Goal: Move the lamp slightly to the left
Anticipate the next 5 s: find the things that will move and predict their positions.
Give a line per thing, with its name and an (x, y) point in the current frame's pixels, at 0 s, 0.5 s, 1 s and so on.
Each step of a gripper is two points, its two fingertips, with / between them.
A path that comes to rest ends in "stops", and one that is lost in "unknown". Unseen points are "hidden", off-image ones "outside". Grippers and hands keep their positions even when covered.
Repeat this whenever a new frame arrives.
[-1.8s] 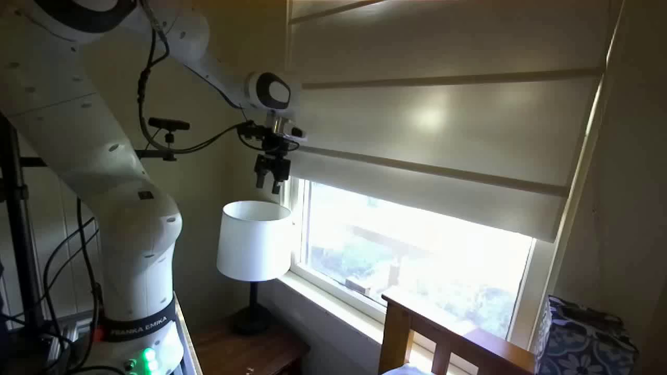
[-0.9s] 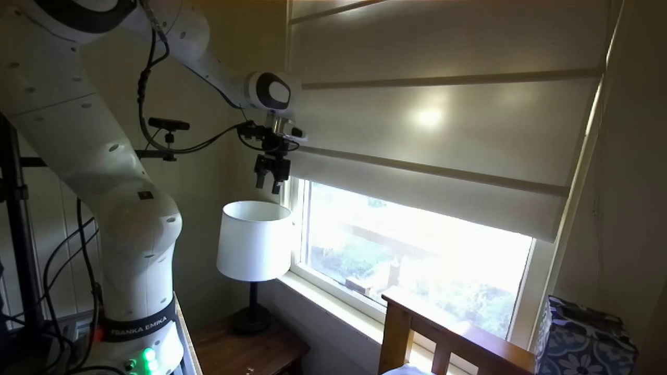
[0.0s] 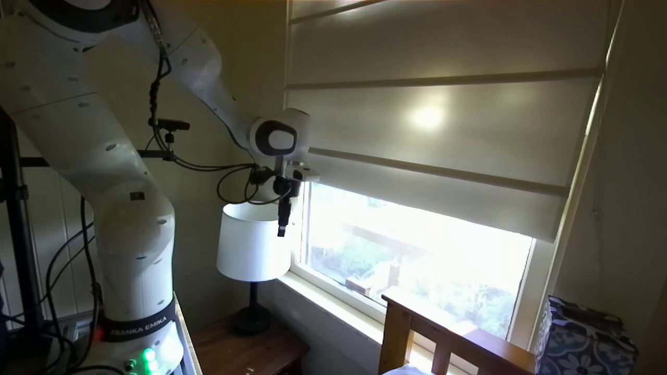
gripper: (282, 236)/(282, 225) (284, 266)/(292, 253) (284, 268)/(293, 254) (284, 268)/(293, 254) (284, 268)/(293, 254) (284, 268)/(294, 255) (288, 283)/(303, 267) (278, 306)/(294, 292) (276, 317)/(293, 304) (277, 316)/(294, 303) (279, 321)/(297, 309)

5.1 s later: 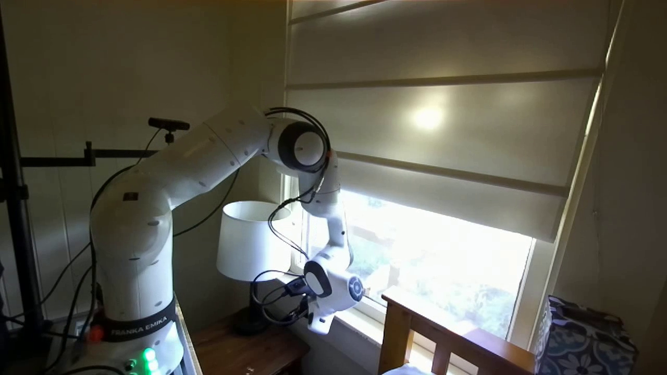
gripper: (280, 322)/(298, 309) (273, 323)/(290, 312) (257, 335)/(275, 324) (261, 328)/(280, 317) (256, 309)/(276, 301) (251, 307)/(269, 300) (253, 305)/(272, 297) (249, 302)/(269, 295) (241, 302)/(262, 295) (249, 298)/(270, 292) (249, 294)/(268, 287)

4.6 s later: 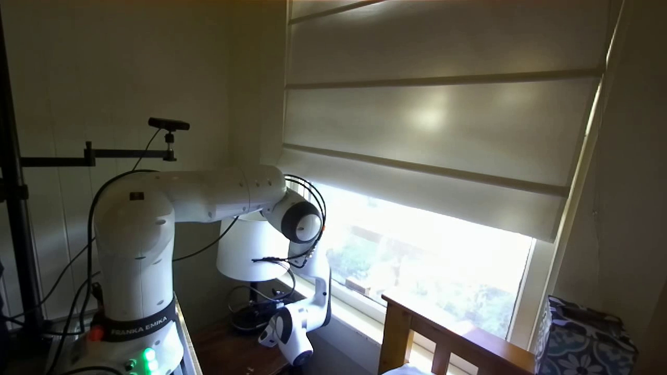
gripper: (250, 297)/(270, 291) (249, 293)/(268, 287) (248, 285)/(266, 279) (246, 283)/(264, 278) (250, 291)/(269, 286) (258, 297)/(278, 293) (243, 298)/(263, 294) (239, 299)/(258, 295) (247, 296)/(267, 294) (246, 295)/(267, 292) (247, 288)/(262, 285)

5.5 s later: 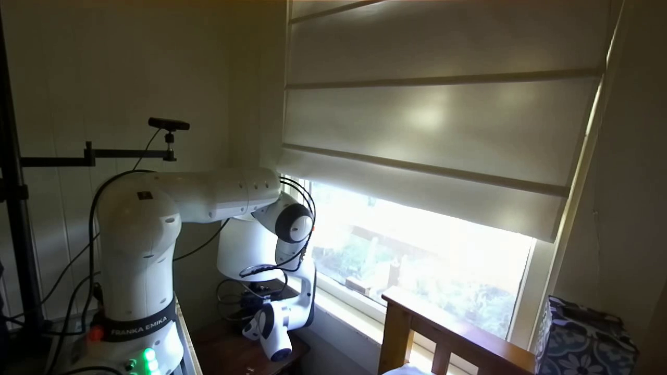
table lamp with white shade: (254, 259) (252, 263) (245, 266) stops
gripper: (247, 286)/(254, 285) (247, 286)/(248, 285) (238, 287)/(238, 287) (233, 288)/(235, 288) (232, 296)/(243, 295) (234, 307)/(253, 302) (238, 318)/(260, 312) (252, 316)/(275, 310) (253, 314)/(276, 308) (258, 314)/(280, 306) (264, 305)/(285, 295)

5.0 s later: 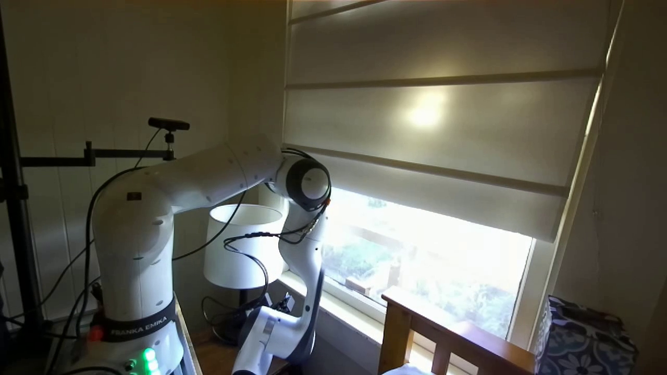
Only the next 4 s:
gripper: (264, 305)/(285, 295) (264, 305)/(285, 294) (269, 310)/(288, 297) (273, 302)/(289, 283) (286, 294)/(294, 269) (308, 284)/(308, 258) (331, 276)/(326, 250) (340, 284)/(335, 256) (340, 287)/(335, 259)

